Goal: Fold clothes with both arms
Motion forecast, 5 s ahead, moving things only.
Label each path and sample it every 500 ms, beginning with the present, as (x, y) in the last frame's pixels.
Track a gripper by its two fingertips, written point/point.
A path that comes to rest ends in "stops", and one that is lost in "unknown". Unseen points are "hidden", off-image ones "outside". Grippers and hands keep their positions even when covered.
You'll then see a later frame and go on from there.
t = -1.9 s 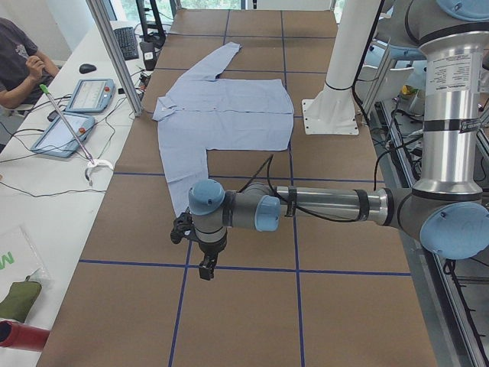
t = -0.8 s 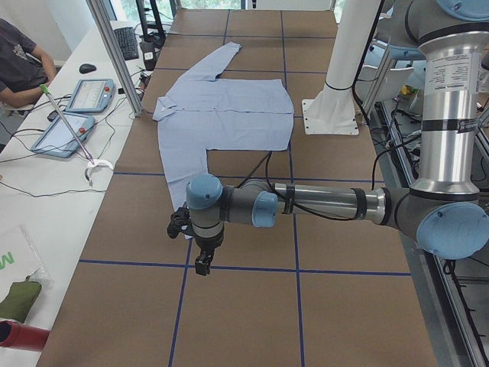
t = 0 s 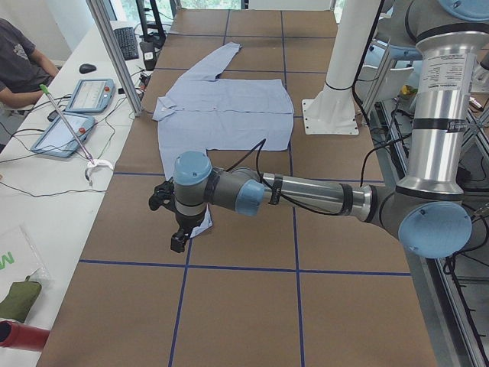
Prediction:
robot's left gripper: (181, 249)/(196, 226) (175, 238)/(191, 215) (175, 237)/(191, 215) (175, 236)/(191, 214) stops
robot's right gripper: (247, 10)/(248, 5) (243, 17)/(243, 12) (239, 28)/(240, 24) (237, 38)/(239, 33) (238, 43)/(239, 38) (239, 45)/(240, 42) (240, 48)/(240, 44) (240, 48)/(241, 45) (240, 47)/(240, 46) (240, 46)/(240, 46) (238, 42)/(238, 42)

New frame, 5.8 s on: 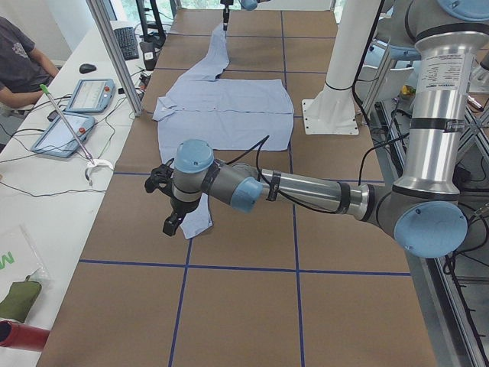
robot's left gripper: (172, 232)/(189, 211) (172, 234)/(189, 213) (172, 237)/(189, 215) (173, 239)/(189, 217) (171, 241)/(187, 219) (170, 245)/(186, 222) (170, 241)/(185, 218) (181, 228)/(189, 205) (199, 222)/(199, 200) (205, 223)/(202, 204) (203, 232)/(200, 215)
robot's right gripper: (226, 31)/(226, 31) (211, 35)/(211, 35) (203, 44)/(203, 44) (199, 66)/(199, 66) (202, 100)/(202, 100) (205, 118)/(205, 116) (207, 121)/(206, 112) (210, 106)/(210, 96) (214, 79)/(212, 68) (216, 54)/(213, 45) (218, 45)/(214, 36)

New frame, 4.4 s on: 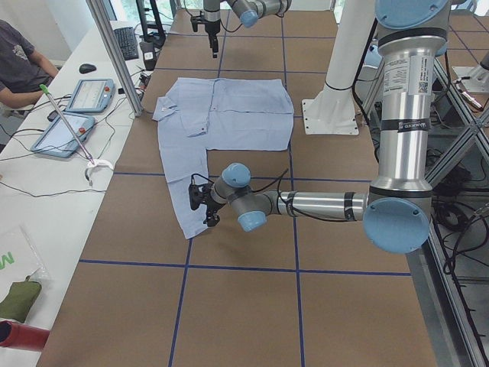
robot's left gripper: (205, 222)/(202, 202) (204, 230)/(201, 212) (202, 234)/(199, 219) (200, 233)/(198, 219) (202, 232)/(200, 219) (202, 230)/(200, 221) (202, 228)/(201, 222) (202, 227)/(201, 223) (202, 219)/(202, 219) (206, 200)/(206, 200) (197, 162)/(197, 162)
robot's right gripper: (215, 59)/(213, 50) (218, 46)/(214, 37) (218, 44)/(215, 36) (218, 44)/(215, 36) (219, 44)/(216, 36) (219, 44)/(216, 36) (219, 44)/(216, 36) (219, 44)/(216, 36) (219, 44)/(216, 36) (224, 43)/(221, 34) (228, 41)/(225, 33)

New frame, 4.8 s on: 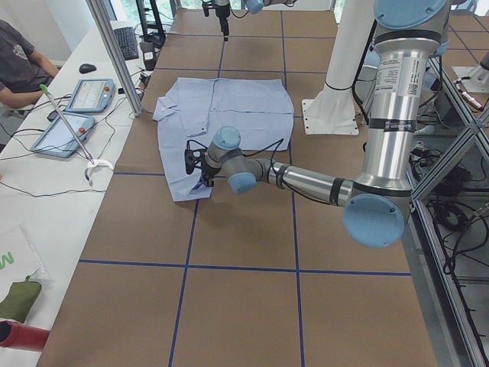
light blue long-sleeved shirt: (217, 126) (219, 122) (220, 119) (222, 115) stops
robot's left gripper: (202, 180)/(202, 180) (190, 138)/(190, 138) (189, 103)/(189, 103) (190, 76)/(190, 76) (193, 64)/(193, 64) (200, 70)/(200, 70) (212, 81)/(212, 81) (222, 84)/(222, 84) (224, 80)/(221, 73) (225, 86)/(222, 70) (230, 97)/(228, 81)
robot's right gripper: (227, 42)/(224, 33) (229, 41)/(227, 33) (234, 39)/(232, 30) (234, 37)/(232, 29) (234, 36)/(232, 27) (234, 36)/(232, 27) (233, 36)/(232, 28) (233, 36)/(232, 28) (233, 36)/(232, 28) (234, 36)/(232, 28) (239, 42)/(239, 35)

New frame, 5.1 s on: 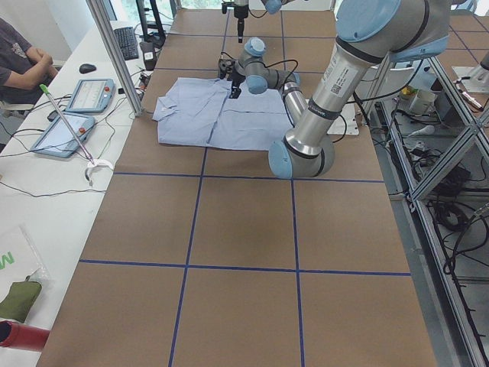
robot's left gripper: (230, 98)/(229, 82) (233, 104)/(233, 87) stops
robot's right gripper: (241, 44)/(241, 38) (259, 60)/(260, 54) (272, 76)/(272, 69) (274, 81)/(274, 72) (278, 84)/(278, 76) (281, 84)/(281, 78) stops

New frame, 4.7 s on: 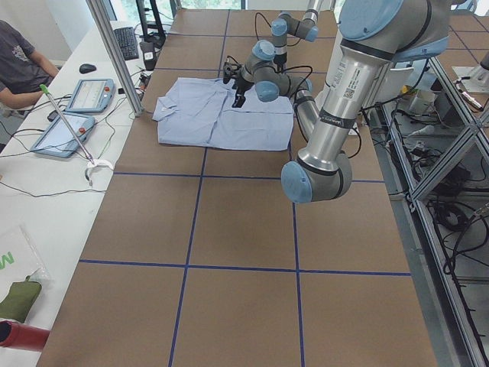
robot's left gripper: (233, 107)/(234, 90) (233, 108)/(234, 91) (241, 125)/(240, 109) (260, 136)/(257, 121) (277, 143)/(271, 130) (283, 146)/(277, 134) (282, 150)/(277, 138) (282, 152)/(277, 141) (282, 153)/(277, 144) stops
robot's right gripper: (281, 82)/(281, 81) (280, 81)/(280, 81) (278, 78)/(278, 78) (274, 76)/(274, 76) stops

